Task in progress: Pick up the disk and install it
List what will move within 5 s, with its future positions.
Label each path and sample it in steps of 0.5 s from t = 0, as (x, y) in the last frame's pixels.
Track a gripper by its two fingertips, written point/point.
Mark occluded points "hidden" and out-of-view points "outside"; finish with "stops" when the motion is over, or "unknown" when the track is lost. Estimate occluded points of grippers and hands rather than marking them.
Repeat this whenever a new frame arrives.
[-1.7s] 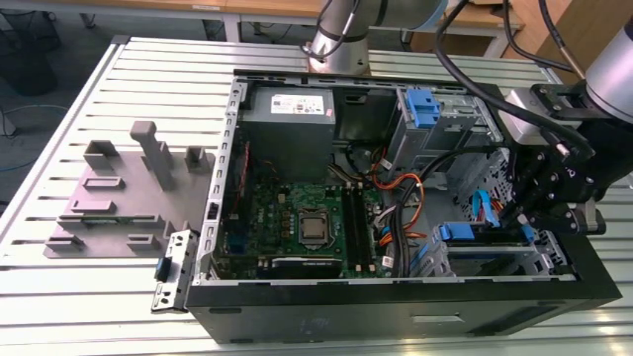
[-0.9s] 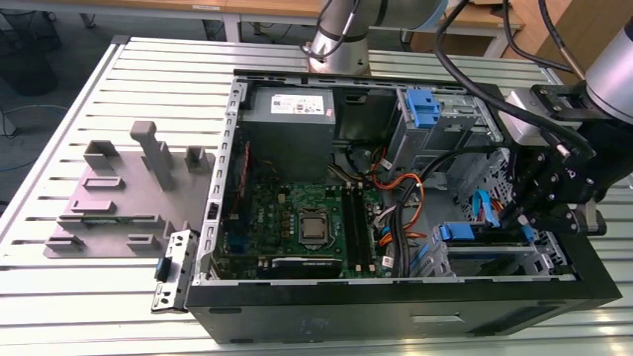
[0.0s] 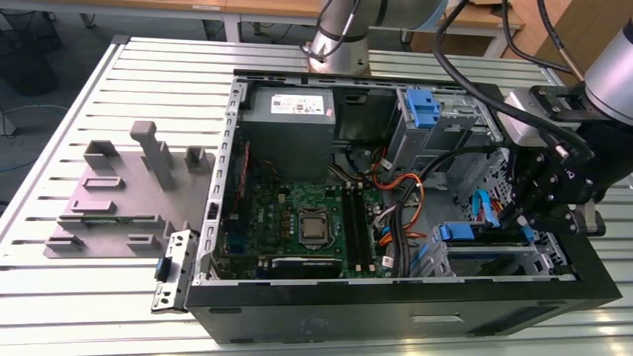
gripper: (510, 221)/(512, 226) (509, 222)/(511, 227) (508, 223)/(511, 227) (508, 224)/(510, 228) (507, 224)/(510, 228) (506, 221)/(511, 231) (507, 221)/(511, 231) (511, 217)/(516, 227) (516, 211)/(522, 221) (522, 205)/(527, 216) (521, 205)/(527, 216)

